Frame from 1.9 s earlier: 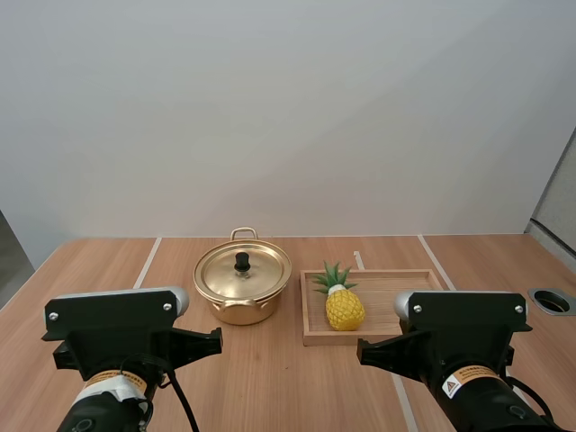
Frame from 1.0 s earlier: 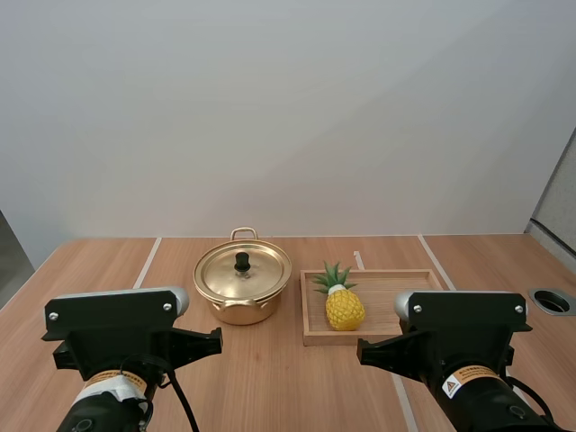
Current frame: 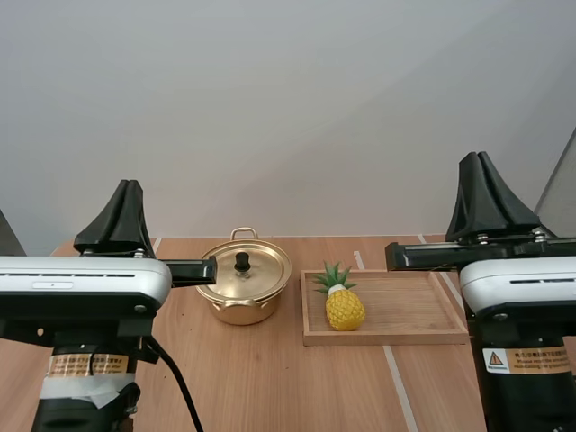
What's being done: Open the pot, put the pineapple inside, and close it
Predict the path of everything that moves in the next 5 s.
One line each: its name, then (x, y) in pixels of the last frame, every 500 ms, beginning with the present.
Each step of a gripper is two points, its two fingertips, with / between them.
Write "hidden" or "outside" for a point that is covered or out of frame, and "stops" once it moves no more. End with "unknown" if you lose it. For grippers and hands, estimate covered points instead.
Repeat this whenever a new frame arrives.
robot's left gripper: (132, 190)/(132, 190) (67, 65)/(67, 65) outside outside (190, 64)/(190, 64) (200, 90)/(200, 90) (183, 86)/(232, 99) (214, 175)/(256, 184) (223, 210)/(261, 216) (232, 236)/(266, 238) (233, 252)/(266, 253)
robot's right gripper: (476, 161)/(476, 161) (543, 56)/(543, 56) outside (423, 30)/(423, 30) (388, 125)/(388, 125) (389, 130)/(389, 130) (389, 132)/(389, 132) (388, 141)/(388, 141) stops

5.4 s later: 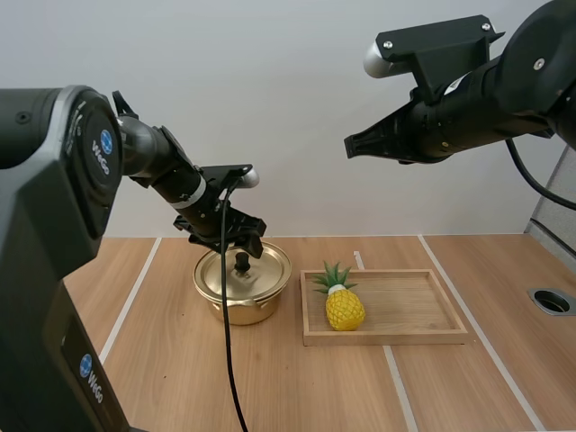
gold pot lid with black knob: (243, 270) (243, 270) (243, 270) (242, 262) (244, 184) (215, 62) (191, 11) (186, 4) stops
robot's left gripper: (230, 251)/(263, 254) (229, 256)/(261, 259) (233, 260)/(258, 262) (239, 257)/(253, 258) (237, 176)/(251, 178) (210, 48)/(229, 54) outside outside stops
robot's right gripper: (388, 147)/(388, 147) (388, 147)/(388, 147) (388, 147)/(388, 147) (388, 147)/(388, 147) (388, 147)/(388, 147) (386, 150)/(386, 150) (383, 150)/(383, 150) (357, 179)/(357, 179) (332, 192)/(378, 184) (330, 219)/(372, 212) (333, 277)/(373, 269)

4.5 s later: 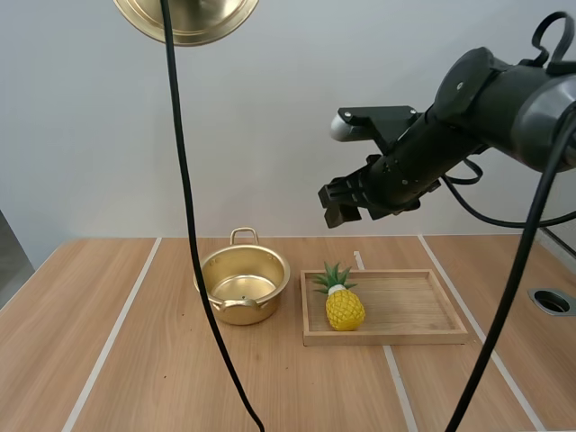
toy pineapple: (341, 300) (341, 300) (341, 300) (337, 300) (341, 298) (340, 262) (340, 225) (319, 206) (285, 198) (251, 191) (245, 212)
robot's right gripper: (330, 219)/(372, 212) (333, 277)/(373, 269) (331, 305)/(367, 294) (322, 312)/(356, 299) (326, 317)/(358, 302) (330, 315)/(360, 301) (326, 266)/(359, 254) (313, 208)/(350, 199) (265, 212)/(302, 196) (236, 222)/(273, 201) (231, 238)/(265, 216)

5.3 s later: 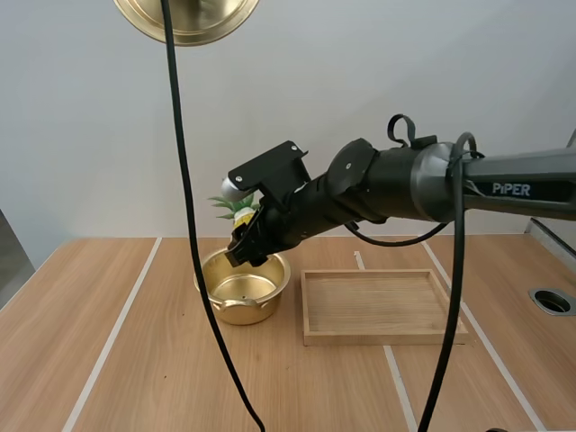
toy pineapple: (246, 229) (248, 244) (250, 258) (251, 269) (249, 269) (246, 269) (244, 269) (246, 270) stops
robot's right gripper: (234, 251)/(266, 230) (239, 272)/(269, 251) (243, 288)/(271, 266) (240, 293)/(267, 272) (227, 294)/(253, 274) (228, 299)/(255, 281) (231, 297)/(259, 280) (231, 298)/(259, 279) (224, 277)/(254, 258) (218, 217)/(253, 196) (264, 160)/(304, 142)

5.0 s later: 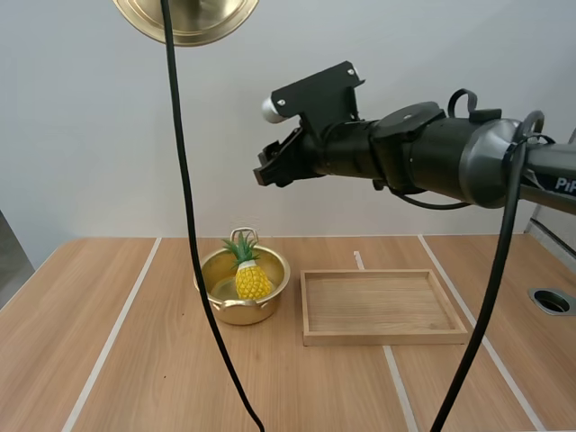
gold pot lid with black knob: (186, 4) (186, 4) (186, 4) (186, 4) (186, 4) (198, 37) (228, 117) (234, 192) (237, 231) (241, 246) (242, 259)
robot's left gripper: outside outside outside outside outside outside (224, 101)/(241, 105) (230, 179)/(245, 183) (232, 218)/(245, 222) (238, 233)/(250, 236) (239, 249)/(251, 253)
robot's right gripper: (264, 160)/(304, 142) (327, 137)/(372, 127) (370, 122)/(420, 114) (405, 130)/(407, 130) (429, 111)/(429, 111) (431, 109)/(431, 109) (427, 117)/(427, 117) stops

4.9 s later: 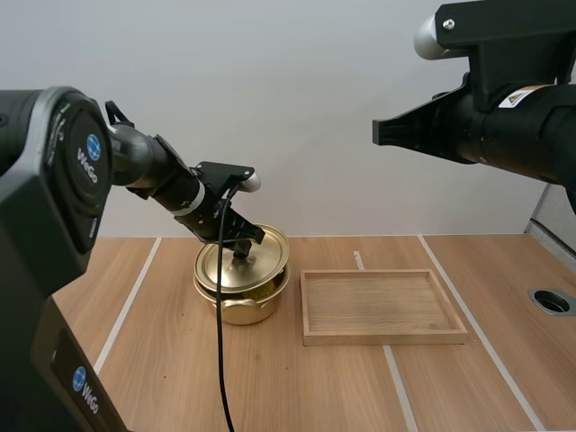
gold pot lid with black knob: (242, 258) (242, 262) (242, 266) stops
robot's left gripper: (239, 246)/(251, 250) (238, 254)/(250, 258) (238, 260)/(249, 264) (238, 260)/(249, 264) (228, 258)/(259, 268) (232, 208)/(265, 217) (203, 86)/(250, 100) outside (153, 17)/(170, 22) (159, 176)/(159, 176) (153, 193)/(153, 193)
robot's right gripper: (426, 121)/(426, 121) (426, 121)/(426, 121) (426, 121)/(426, 121) (426, 121)/(426, 121) (426, 121)/(426, 121) (424, 113)/(424, 113) (416, 104)/(416, 104) (393, 80)/(393, 80) (374, 96)/(374, 96) (368, 103)/(368, 103) (368, 103)/(368, 103)

